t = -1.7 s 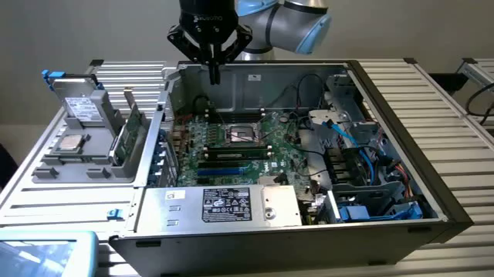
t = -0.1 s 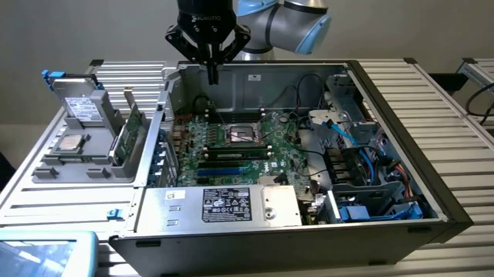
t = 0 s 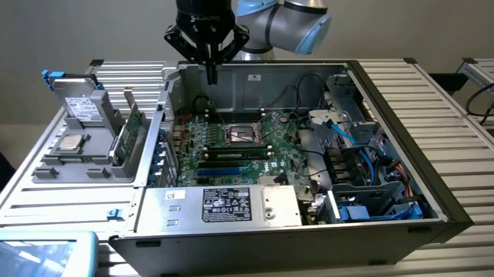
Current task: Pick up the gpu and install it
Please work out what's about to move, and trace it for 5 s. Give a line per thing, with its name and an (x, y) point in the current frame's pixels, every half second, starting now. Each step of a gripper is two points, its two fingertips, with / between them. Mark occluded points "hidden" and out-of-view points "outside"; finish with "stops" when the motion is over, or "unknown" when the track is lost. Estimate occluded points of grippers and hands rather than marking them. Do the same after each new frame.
gripper: (213, 80)/(212, 80) (206, 80)/(205, 80) (197, 81)/(196, 81) (185, 81)/(184, 81) (172, 81)/(171, 81) (160, 82)/(159, 82) (147, 82)/(146, 82) (135, 82)/(134, 82) (122, 82)/(121, 82) (108, 83)/(107, 83) (99, 86)/(98, 86)

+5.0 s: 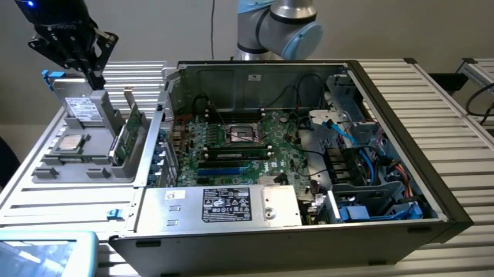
gripper: (99, 86)/(98, 86) (97, 88)/(96, 88) (97, 88)/(96, 88) (97, 88)/(96, 88) (100, 89)/(93, 89) (105, 88)/(87, 88) (109, 92)/(87, 92) (110, 95)/(89, 95) (110, 96)/(89, 96) (109, 100)/(89, 100) (111, 104)/(91, 104)

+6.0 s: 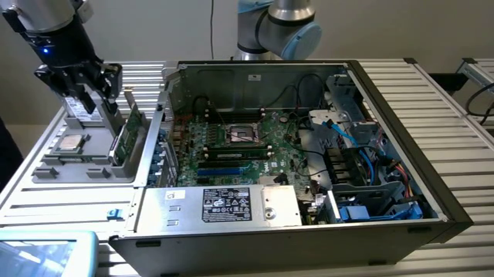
gripper: (114, 110)/(93, 110) (115, 114)/(95, 113) (117, 117)/(97, 117) (120, 122)/(101, 122) (124, 126)/(105, 126) (125, 129)/(106, 128) (128, 132)/(109, 131) (130, 134)/(112, 134) (131, 137)/(113, 137) stops

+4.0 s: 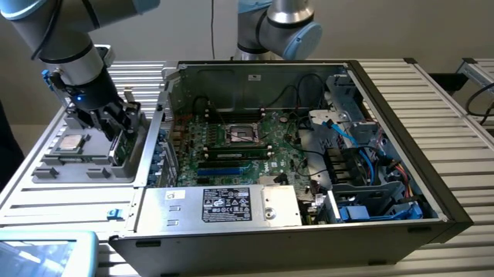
green graphics card: (126, 135) (126, 135) (126, 135) (126, 135) (126, 135) (126, 135) (125, 135) (123, 131) (120, 127) (117, 122) (112, 116)
gripper: (131, 137)/(113, 137) (133, 139)/(115, 139) (134, 139)/(117, 138) (135, 139)/(117, 139) (135, 140)/(117, 139) (135, 140)/(118, 139) (130, 140)/(122, 140) (129, 140)/(121, 140) (126, 135)/(118, 134) (122, 127)/(113, 127) (119, 120)/(109, 119)

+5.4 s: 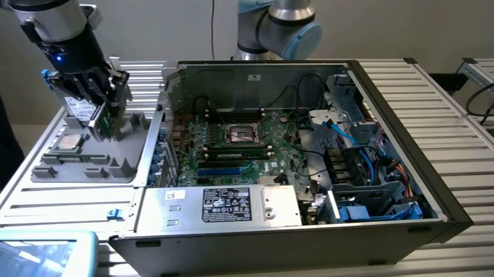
green graphics card: (108, 110) (107, 102) (105, 93) (104, 85) (108, 77) (113, 70) (124, 68) (137, 67) (150, 66) (163, 66) (177, 68)
gripper: (116, 113)/(106, 113) (112, 105)/(102, 104) (109, 96)/(99, 96) (110, 88)/(99, 87) (114, 80)/(103, 79) (119, 71)/(107, 70) (127, 63)/(115, 62) (140, 62)/(128, 61) (155, 62)/(142, 61) (169, 62)/(157, 62) (184, 63)/(172, 63)

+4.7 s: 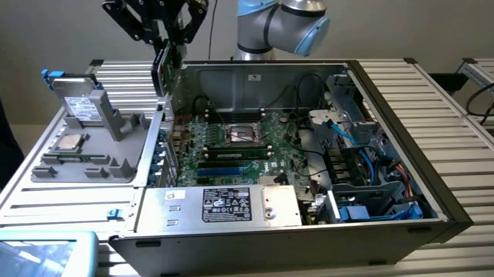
green graphics card: (168, 65) (183, 69) (199, 73) (213, 76) (225, 76) (237, 77) (248, 78) (260, 78) stops
gripper: (175, 63)/(163, 62) (190, 64)/(177, 63) (204, 67)/(192, 66) (219, 71)/(207, 70) (233, 73)/(221, 72) (246, 74)/(235, 74) (260, 76)/(248, 76) stops

